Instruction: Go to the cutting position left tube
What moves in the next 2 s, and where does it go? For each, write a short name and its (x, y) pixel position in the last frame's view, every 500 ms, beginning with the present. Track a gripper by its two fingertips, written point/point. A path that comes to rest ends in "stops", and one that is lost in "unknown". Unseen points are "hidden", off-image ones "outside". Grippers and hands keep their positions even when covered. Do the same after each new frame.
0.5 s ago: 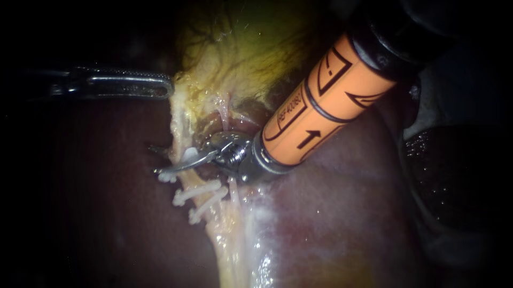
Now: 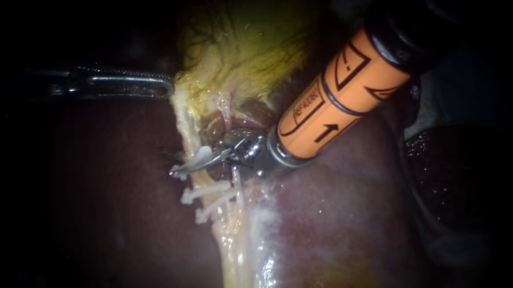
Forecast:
right gripper: (170, 170)/(160, 153) (194, 193)/(184, 170) (185, 198)/(170, 175) (177, 202)/(154, 178) (175, 196)/(150, 172)

